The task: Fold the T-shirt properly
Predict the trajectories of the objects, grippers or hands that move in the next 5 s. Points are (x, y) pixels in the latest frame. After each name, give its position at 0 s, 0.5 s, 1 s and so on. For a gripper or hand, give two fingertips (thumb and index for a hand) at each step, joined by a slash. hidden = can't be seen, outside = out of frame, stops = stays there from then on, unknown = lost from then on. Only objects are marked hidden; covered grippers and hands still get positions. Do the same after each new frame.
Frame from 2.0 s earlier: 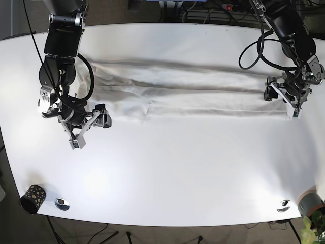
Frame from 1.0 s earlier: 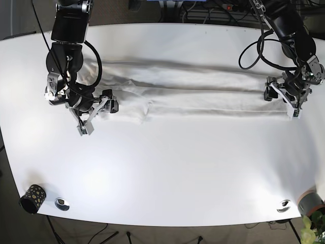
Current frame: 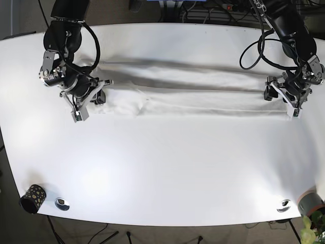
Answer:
white T-shirt with black neck label: (180, 91) (180, 89) (180, 90) (179, 92) (179, 93) (179, 93) (175, 93) (165, 93) (155, 93) stops
robot's left gripper: (285, 99)/(268, 96) (286, 98)/(269, 95) (286, 98)/(269, 96) (285, 107)/(267, 105) (299, 90)/(280, 93) (294, 99)/(278, 102) (281, 100)/(279, 100) (244, 102)/(242, 100) (205, 105)/(203, 103) (196, 107)/(185, 100) (184, 110)/(172, 97)
robot's right gripper: (100, 102)/(100, 102) (94, 87)/(81, 86) (110, 85)/(91, 89) (110, 83)/(94, 84) stops

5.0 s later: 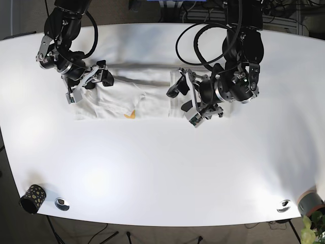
white T-shirt with black neck label: (153, 93) (152, 93) (151, 93) (154, 92) (155, 93) (153, 98) (145, 101) (146, 105) (158, 106) (162, 105) (170, 112)
robot's left gripper: (184, 110)/(172, 97) (232, 114)/(218, 105) (224, 101)/(211, 92) (229, 98)/(216, 90) (233, 96)/(219, 88) (228, 95)/(215, 88) (177, 87)/(166, 78) (176, 86)/(166, 76) (181, 89)/(171, 79) (182, 89)/(171, 79) (202, 104)/(189, 96)
robot's right gripper: (108, 84)/(92, 86) (88, 108)/(71, 108) (76, 108)/(63, 104) (82, 100)/(71, 96) (109, 94)/(95, 94) (98, 99)/(96, 99) (103, 102)/(101, 103) (108, 121)/(106, 122) (148, 119)/(146, 121) (170, 114)/(163, 122) (178, 105)/(159, 128)

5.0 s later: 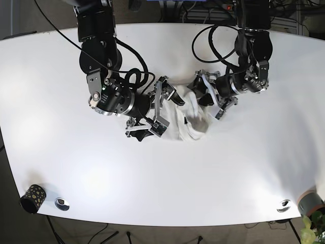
white T-shirt with black neck label: (170, 112) (169, 112) (169, 112) (169, 112) (175, 112) (183, 112) (190, 111) (196, 110) (218, 107) (226, 105) (227, 104)
robot's left gripper: (202, 104)/(189, 96) (253, 114)/(239, 107) (284, 121)/(269, 115) (234, 130)/(220, 120) (190, 117)/(179, 103) (222, 115)/(210, 104) (244, 138)/(230, 127) (240, 120)/(226, 109) (247, 127)/(230, 121) (254, 128)/(229, 120) (237, 117)/(214, 110)
robot's right gripper: (178, 105)/(159, 128) (173, 98)/(152, 118) (201, 90)/(184, 107) (165, 123)/(160, 128) (131, 139)/(126, 142) (138, 127)/(132, 130) (141, 132)/(135, 135) (152, 126)/(146, 130) (192, 84)/(188, 90) (197, 90)/(192, 95) (175, 108)/(169, 113)

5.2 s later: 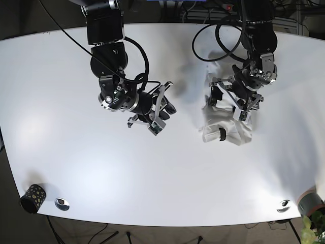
white T-shirt with black neck label: (227, 104) (282, 101) (318, 99) (322, 98) stops
white T-shirt with LeRobot print: hidden hidden hidden hidden hidden hidden hidden (2, 164) (10, 170) (45, 178) (162, 188)
robot's left gripper: (235, 112)/(213, 106) (289, 108)/(269, 103) outside/(310, 105) outside/(323, 120) (320, 144)/(298, 137) (267, 139)/(243, 132) (250, 96)/(225, 90) (254, 50)/(228, 45) (249, 9)/(223, 5) outside outside
robot's right gripper: (172, 112)/(166, 117) (165, 116)/(159, 120) (166, 118)/(160, 122) (163, 120)/(157, 125) (148, 127)/(142, 131) (115, 140)/(108, 143) (104, 101)/(97, 103) (105, 63)/(98, 65) (109, 16)/(102, 18) outside outside

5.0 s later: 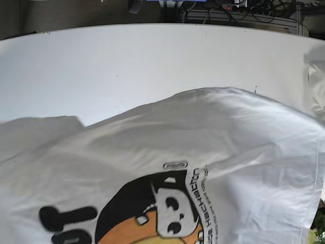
white T-shirt with LeRobot print: (162, 188) (153, 169) (144, 149) (134, 130) (152, 126) stops
hand on the left: outside outside outside (57, 98)/(77, 80) (74, 94)/(95, 74) (59, 110)/(78, 95) (20, 159)/(34, 149) outside outside outside outside
hand on the right: outside outside outside (64, 167)/(85, 177) (82, 165)/(104, 177) (64, 178)/(83, 186) (13, 199)/(28, 193) outside outside outside outside
robot's left gripper: outside (242, 2)/(222, 2) outside outside outside (260, 2)/outside (270, 11)/(245, 11) (281, 30)/(257, 33) (273, 42)/(249, 42) (283, 52)/(259, 51) (288, 54)/(265, 52)
robot's right gripper: outside outside outside outside outside outside outside (95, 21)/(88, 22) (92, 37)/(84, 37) (72, 54)/(62, 51) (65, 54)/(58, 48)

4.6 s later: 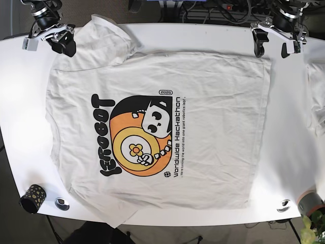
white T-shirt with LeRobot print: (151, 126) (151, 126) (151, 126) (151, 126) (151, 126) (151, 126) (151, 126) (151, 126) (151, 127) (160, 119) (169, 114)
robot's left gripper: (284, 53)/(260, 52) (289, 54)/(265, 52) (284, 54)/(260, 52) (285, 54)/(262, 52) (284, 53)/(260, 52) (282, 48)/(261, 48) (271, 62)/(252, 61) (263, 62)/(252, 61) (256, 64)/(255, 64) (267, 55)/(266, 55) (283, 40)/(282, 40)
robot's right gripper: (70, 56)/(60, 53) (67, 51)/(60, 46) (75, 45)/(69, 39) (85, 44)/(79, 38) (85, 40)/(85, 40) (85, 41)/(85, 41) (85, 43)/(85, 42) (85, 44)/(85, 44) (85, 48)/(84, 48) (88, 44)/(88, 44) (91, 30)/(91, 30)

